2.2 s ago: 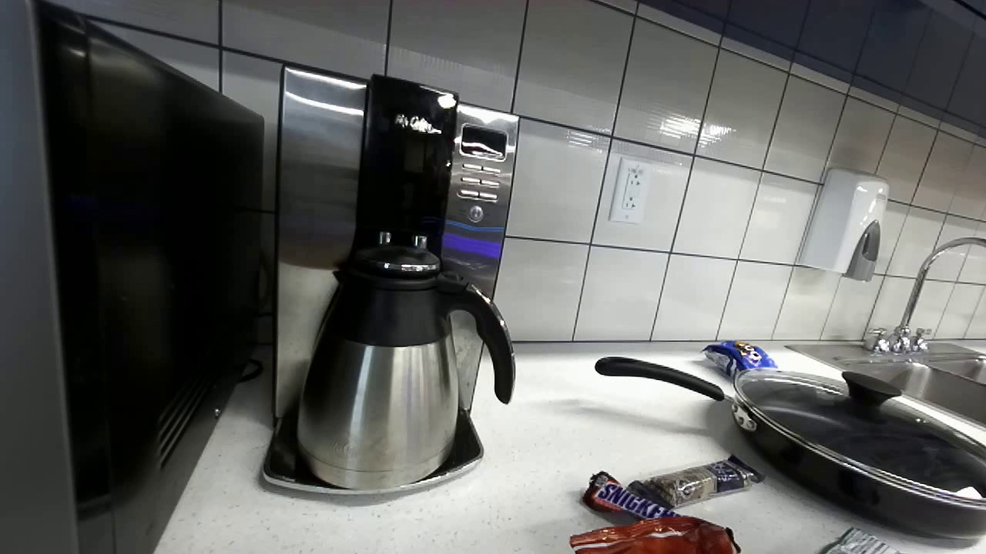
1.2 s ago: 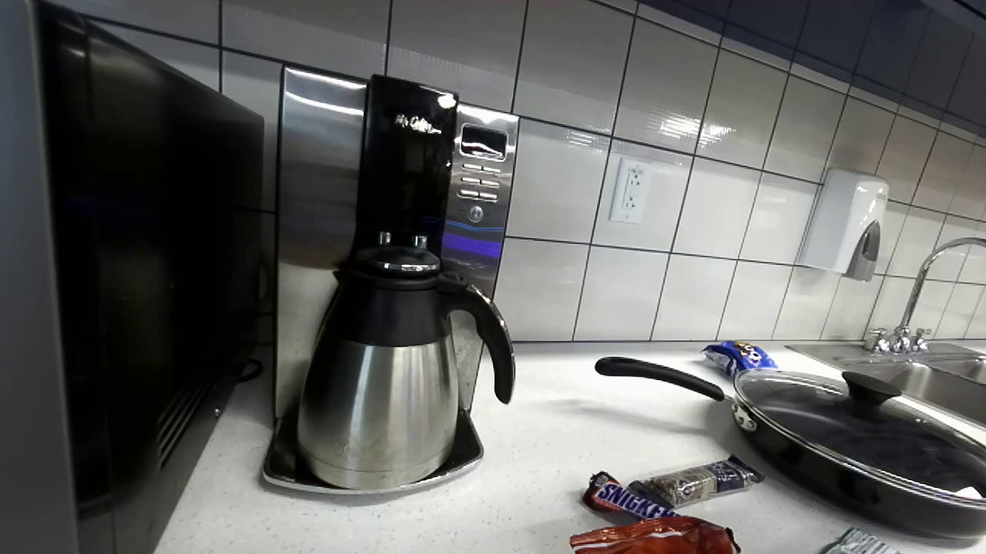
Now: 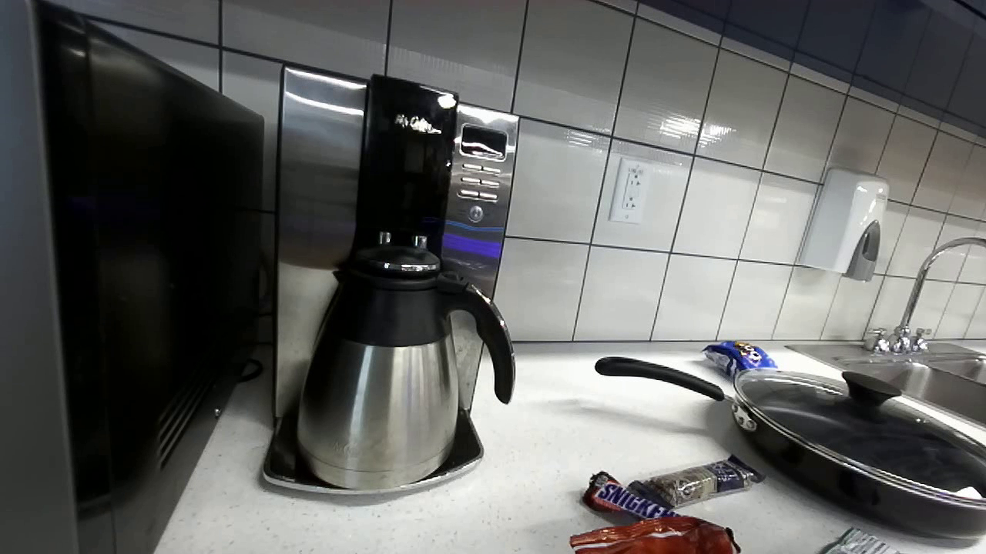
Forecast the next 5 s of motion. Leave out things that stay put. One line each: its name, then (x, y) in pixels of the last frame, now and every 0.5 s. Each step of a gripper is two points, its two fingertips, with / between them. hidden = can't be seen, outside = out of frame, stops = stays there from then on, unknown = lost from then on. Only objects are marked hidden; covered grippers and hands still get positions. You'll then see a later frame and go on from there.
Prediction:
gripper: outside outside outside outside outside/(970, 364) outside/(932, 368) (959, 378)/(889, 368) (913, 374)/(848, 365) (894, 385)/(831, 377) stops

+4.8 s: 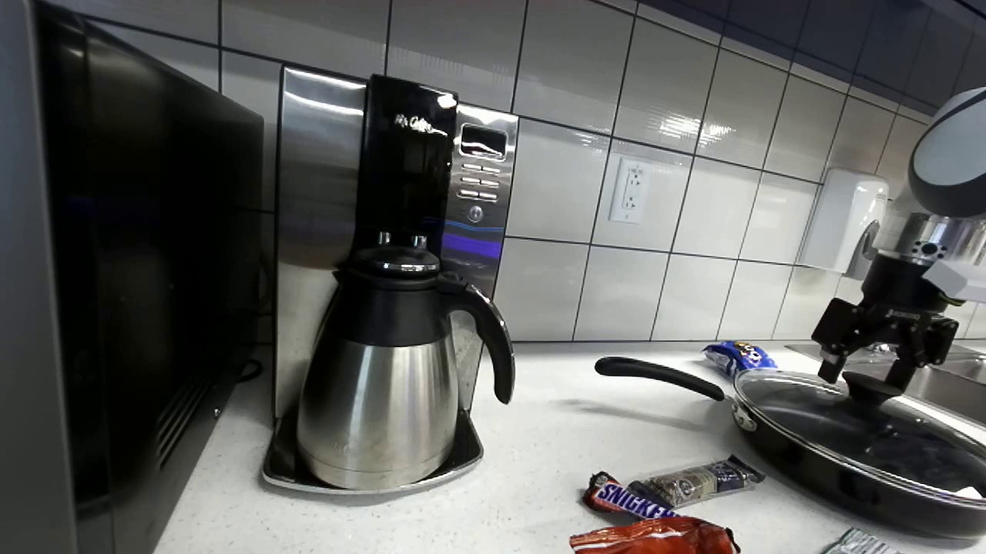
glass lid with black knob: (867, 428) (867, 428) (870, 424) (877, 415) (906, 396) (943, 396) (966, 395) (984, 393) (984, 400) (984, 408) (984, 412)
gripper: (891, 389)/(828, 381) (884, 395)/(843, 393) (884, 394)/(844, 394) (894, 380)/(854, 380) (926, 364)/(884, 363) (974, 370)/(929, 367) outside outside outside outside outside

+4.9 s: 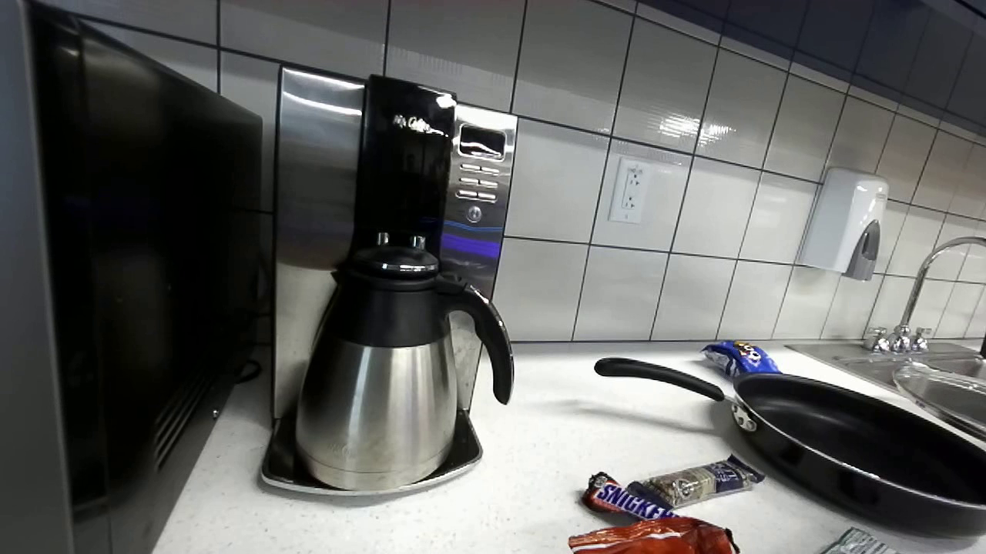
glass lid with black knob: (984, 411) (984, 415) (984, 420) (979, 426) (971, 429) stops
gripper: outside outside outside outside/(974, 404) outside/(959, 362) outside/(966, 323) outside outside outside outside outside

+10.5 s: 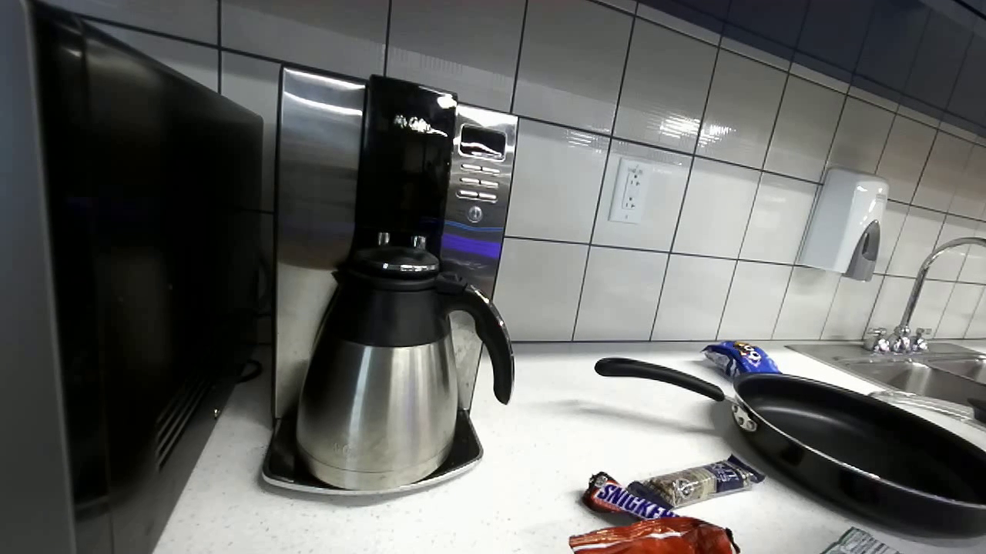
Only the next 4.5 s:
yellow-green snack bar: hidden hidden hidden (966, 411) (926, 410) (885, 410) (857, 413) (848, 423) (838, 432) (838, 432)
gripper: outside outside outside (976, 409)/outside (923, 410)/(928, 425) (872, 406)/(866, 415) (855, 411)/(843, 416) (852, 405)/(828, 413) (850, 385)/(825, 396) (850, 390)/(825, 401)

